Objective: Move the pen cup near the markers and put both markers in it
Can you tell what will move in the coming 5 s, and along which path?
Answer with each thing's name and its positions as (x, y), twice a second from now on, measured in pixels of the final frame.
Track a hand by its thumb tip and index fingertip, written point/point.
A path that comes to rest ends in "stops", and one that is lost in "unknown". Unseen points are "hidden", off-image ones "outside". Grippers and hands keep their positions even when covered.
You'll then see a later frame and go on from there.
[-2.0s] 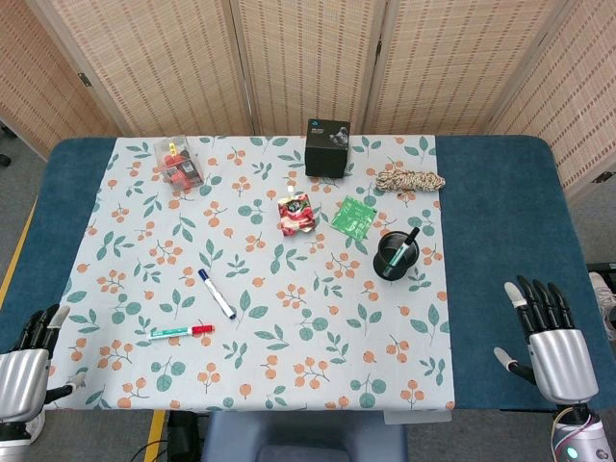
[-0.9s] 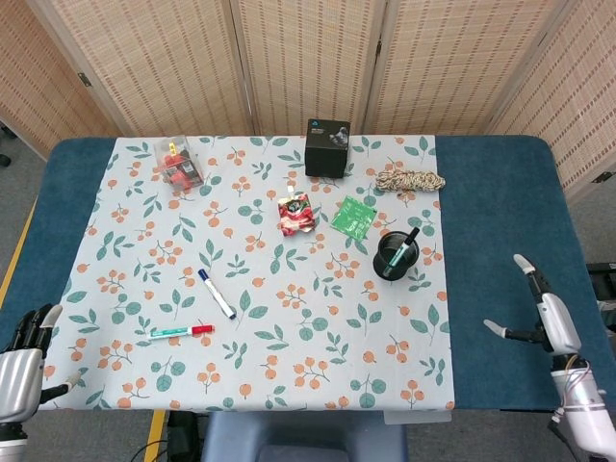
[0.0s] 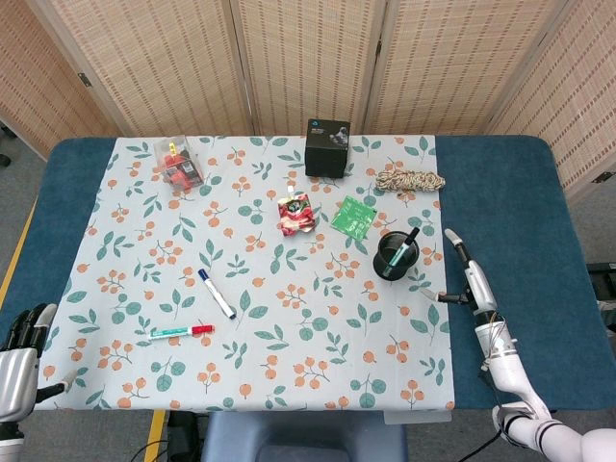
black pen cup: (396, 256) (396, 256) (395, 256) (365, 269) (319, 274) (277, 279) (256, 283) stops
green marker with black cap: (401, 251) (401, 251) (398, 250) (371, 266) (325, 270) (282, 272) (257, 275) stops
left robot hand: (75, 372)/(55, 305) (73, 371)/(51, 304) (70, 369)/(48, 303) (70, 369)/(48, 303) (63, 370)/(37, 304) (54, 369)/(22, 305) (52, 368)/(15, 304) (51, 367)/(16, 304) (60, 367)/(32, 302) (80, 367)/(61, 298) (117, 360)/(110, 306)
right robot hand: (421, 289)/(446, 230) (398, 279)/(423, 222) (390, 273)/(408, 235) (362, 288)/(379, 247) (316, 293)/(330, 251) (277, 298)/(285, 253) (257, 302)/(262, 256) (279, 301)/(277, 234) (356, 309)/(350, 238) (466, 331)/(469, 262) (489, 336)/(491, 268)

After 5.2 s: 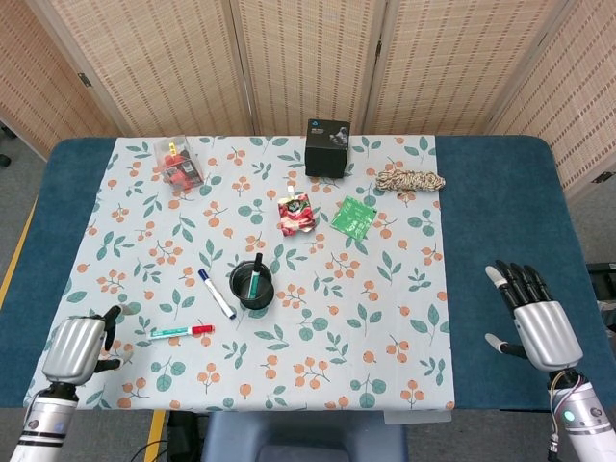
green marker with red cap: (181, 332) (181, 332) (181, 332) (181, 332) (181, 332) (181, 332) (181, 332) (179, 332) (174, 327) (169, 298) (207, 261)
left robot hand: (131, 357)/(128, 310) (152, 347)/(146, 320) (176, 340)/(173, 319) (184, 337)/(183, 321) (188, 339)/(187, 323) (189, 340)/(189, 324) (189, 338)/(189, 326) (187, 336)/(186, 327) (182, 331)/(180, 322) (177, 302)/(172, 291) (216, 265)/(210, 253)
right robot hand: (486, 335)/(486, 268) (482, 338)/(482, 270) (483, 339)/(479, 272) (482, 341)/(477, 275) (481, 343)/(475, 277) (480, 345)/(475, 278) (480, 346)/(474, 278) (480, 346)/(474, 279) (481, 345)/(476, 279) (483, 344)/(480, 277) (489, 343)/(490, 274)

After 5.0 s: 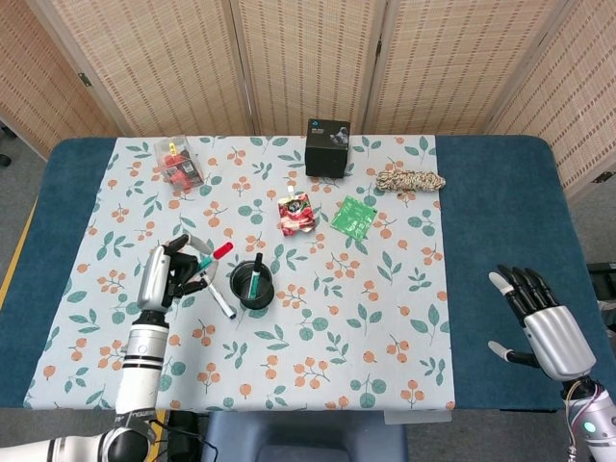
green marker with red cap: (207, 261) (250, 265) (261, 269) (255, 272) (253, 275) (255, 276) stops
left robot hand: (216, 265)/(210, 253) (258, 268)/(254, 257) (269, 272)/(265, 261) (263, 274)/(257, 256) (253, 285)/(239, 247) (215, 327)/(207, 277) (175, 349)/(185, 306) (176, 342)/(194, 306) (195, 332)/(214, 304) (206, 318)/(226, 296) (212, 314)/(232, 294)
right robot hand: (489, 343)/(490, 274) (496, 343)/(500, 274) (500, 346)/(505, 276) (497, 347)/(501, 278) (494, 347)/(498, 278) (491, 350)/(492, 281) (485, 350)/(483, 282) (482, 350)/(479, 283) (481, 349)/(476, 282) stops

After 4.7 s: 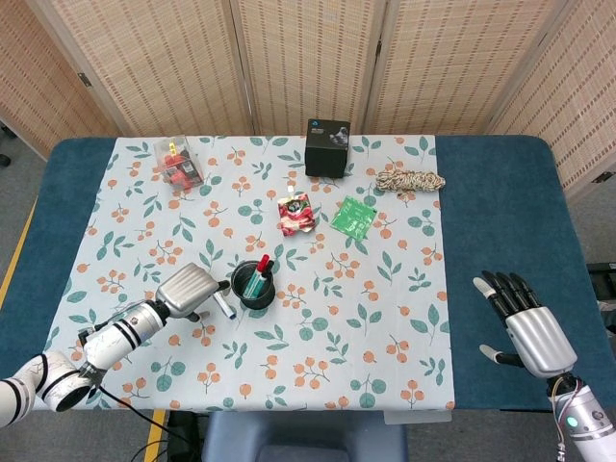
white marker with blue cap: (217, 294) (217, 294) (217, 294) (217, 294) (217, 294) (213, 296) (203, 293) (182, 277) (208, 267) (246, 270) (264, 271)
left robot hand: (209, 314)/(229, 293) (215, 314)/(234, 295) (218, 314)/(235, 298) (220, 315)/(236, 301) (221, 315)/(234, 303) (221, 315)/(229, 306) (212, 311)/(219, 300) (197, 290)/(195, 275) (230, 270)/(221, 257) (268, 273)/(259, 260) (282, 271)/(274, 258)
right robot hand: (480, 346)/(474, 279) (481, 346)/(475, 280) (482, 347)/(477, 280) (482, 347)/(477, 280) (483, 347)/(479, 280) (484, 347)/(480, 279) (483, 347)/(479, 280) (481, 346)/(476, 279) (484, 344)/(482, 275) (489, 343)/(489, 275) (492, 343)/(493, 275)

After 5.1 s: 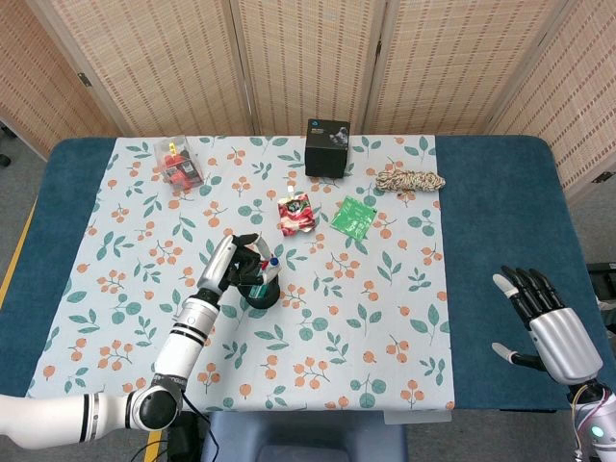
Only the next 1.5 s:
white marker with blue cap: (262, 270) (265, 288) stops
left robot hand: (278, 269)/(269, 257) (273, 286)/(251, 223) (181, 321)/(178, 247) (93, 344)/(81, 278)
right robot hand: (493, 344)/(494, 275) (491, 345)/(492, 277) (497, 339)/(500, 270) (497, 329)/(509, 262)

